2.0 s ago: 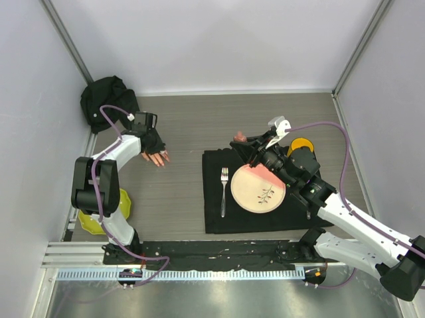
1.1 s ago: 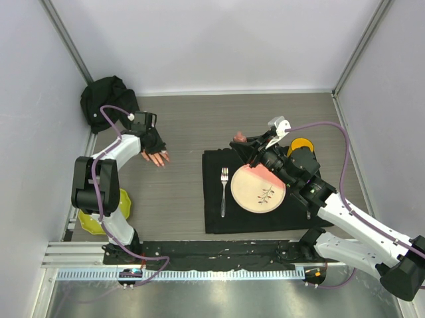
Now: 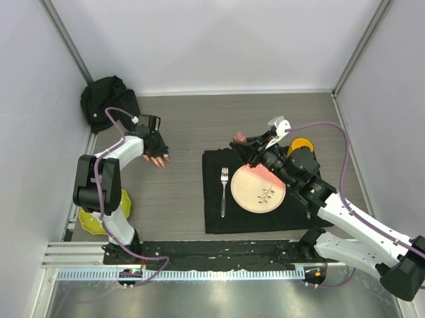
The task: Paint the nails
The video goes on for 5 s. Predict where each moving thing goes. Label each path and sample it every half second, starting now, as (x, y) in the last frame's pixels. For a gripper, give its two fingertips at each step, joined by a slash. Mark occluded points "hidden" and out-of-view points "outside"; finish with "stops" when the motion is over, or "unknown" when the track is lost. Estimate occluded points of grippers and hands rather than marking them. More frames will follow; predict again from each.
pink nail polish bottle: (240, 138) (240, 138) (240, 138) (240, 138) (240, 138) (238, 140) (228, 153) (223, 162) stops
white brush cap: (165, 154) (164, 154) (162, 151) (162, 154) (163, 155) (164, 146) (188, 148) (205, 153) (207, 149) stops
robot's left gripper: (164, 154)/(166, 152) (163, 153)/(165, 152) (161, 151)/(163, 150) (161, 154)/(164, 152) (162, 155)/(165, 154) (163, 145)/(166, 143) (188, 142)/(191, 142) (211, 151)/(214, 151) (207, 145)/(210, 145) stops
robot's right gripper: (233, 142)/(237, 138) (233, 142)/(237, 138) (233, 142)/(237, 139) (233, 142)/(237, 139) (233, 142)/(237, 139) (232, 143)/(236, 140) (221, 160)/(224, 156) (217, 170)/(219, 166) stops

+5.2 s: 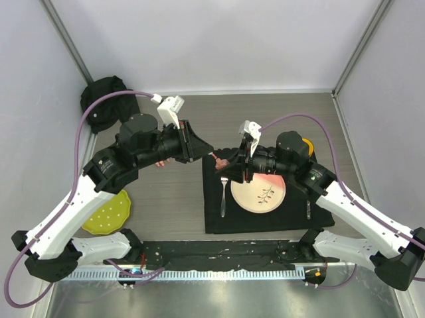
pink nail polish bottle: (222, 164) (222, 164) (222, 164) (224, 162) (225, 161) (224, 158) (223, 154) (218, 151) (220, 146) (222, 139) (223, 136)
white brush cap: (209, 150) (210, 151) (211, 153) (216, 155) (219, 154) (220, 150) (220, 145) (215, 140) (216, 136) (220, 128) (222, 126)
robot's left gripper: (210, 147)/(212, 147) (211, 148)/(214, 148) (213, 150)/(215, 150) (218, 153)/(220, 153) (224, 153)/(226, 154) (225, 149)/(227, 149) (224, 142)/(227, 144) (219, 141)/(229, 147) (190, 142)/(208, 150) (194, 119)/(206, 122) (204, 116)/(215, 120)
robot's right gripper: (217, 172)/(219, 167) (217, 172)/(219, 167) (217, 171)/(219, 166) (217, 170)/(219, 165) (218, 169)/(220, 164) (217, 163)/(219, 158) (215, 158)/(216, 153) (211, 154)/(212, 149) (211, 151)/(212, 145) (213, 142)/(215, 137) (213, 140)/(216, 134)

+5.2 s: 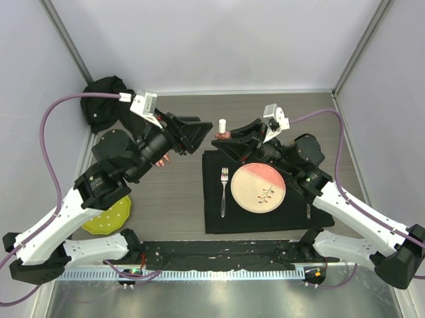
pink nail polish bottle: (223, 136) (224, 135) (224, 135) (225, 145) (226, 155) (226, 139) (227, 123) (227, 120) (228, 121) (229, 127) (231, 139)
white brush cap: (222, 126) (223, 124) (223, 124) (224, 134) (225, 142) (224, 128) (224, 113) (224, 111) (224, 111) (226, 116) (229, 128)
robot's left gripper: (200, 118)/(211, 122) (218, 119)/(227, 124) (224, 122)/(228, 125) (227, 131)/(230, 134) (233, 148)/(233, 153) (205, 134)/(215, 156) (210, 113)/(223, 121) (215, 108)/(227, 113) (219, 107)/(229, 110) (228, 112)/(232, 114) (242, 137)/(241, 141)
robot's right gripper: (214, 139)/(216, 134) (214, 138)/(216, 133) (214, 138)/(216, 133) (213, 148)/(213, 142) (222, 169)/(217, 163) (213, 143)/(213, 137) (217, 126)/(220, 122) (218, 126)/(221, 122) (218, 127)/(221, 122) (219, 130)/(222, 125) (223, 158)/(220, 151)

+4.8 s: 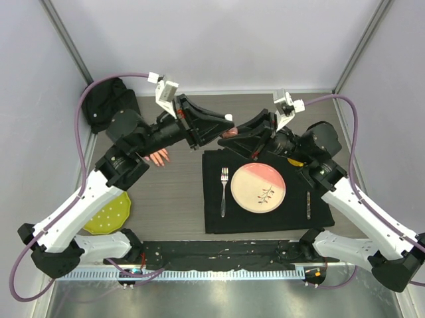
pink nail polish bottle: (230, 133) (232, 145) (231, 138) (231, 126) (231, 124) (232, 125) (232, 146) (226, 151) (225, 143) (226, 134) (226, 130)
white brush cap: (228, 121) (230, 135) (229, 128) (228, 116) (228, 114) (229, 114) (231, 132) (223, 141) (222, 134) (222, 124) (222, 119)
robot's left gripper: (236, 122)/(237, 124) (241, 140)/(239, 150) (216, 131)/(223, 150) (219, 117)/(232, 126) (219, 106)/(232, 111) (235, 115)/(236, 116) (243, 135)/(241, 138) (240, 135)/(230, 156) (212, 125)/(222, 142) (220, 121)/(232, 129) (216, 111)/(229, 116)
robot's right gripper: (218, 140)/(219, 135) (223, 162)/(220, 155) (221, 142)/(222, 136) (222, 130)/(225, 125) (221, 130)/(225, 125) (221, 131)/(224, 126) (220, 153)/(219, 146) (215, 161)/(214, 155) (216, 143)/(217, 136) (217, 135)/(220, 130) (217, 136)/(220, 130)

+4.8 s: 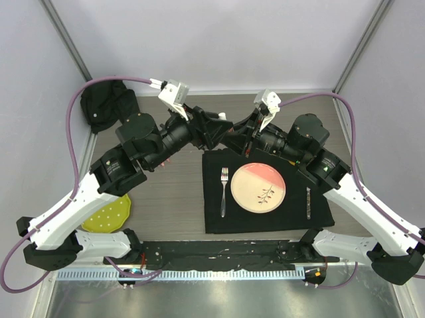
pink nail polish bottle: (226, 130) (225, 130) (226, 133) (229, 159) (223, 158) (223, 139) (223, 129) (223, 127) (224, 128) (231, 143) (228, 165)
white brush cap: (222, 119) (222, 120) (224, 122) (228, 147) (222, 148) (221, 129) (222, 119) (220, 117) (220, 118) (230, 131) (227, 156)
robot's left gripper: (218, 115)/(232, 122) (220, 114)/(229, 118) (231, 121)/(233, 123) (240, 158)/(238, 161) (233, 148)/(216, 181) (212, 128)/(221, 145) (206, 112)/(217, 119) (214, 110)/(225, 116) (224, 116)/(225, 117) (243, 142)/(242, 144) (239, 160)/(229, 172)
robot's right gripper: (217, 136)/(220, 131) (216, 137)/(219, 131) (214, 139)/(217, 133) (220, 176)/(217, 168) (214, 168)/(212, 160) (212, 146)/(213, 139) (213, 133)/(217, 128) (213, 133)/(217, 128) (213, 134)/(216, 128) (219, 155)/(220, 147) (217, 177)/(216, 170)

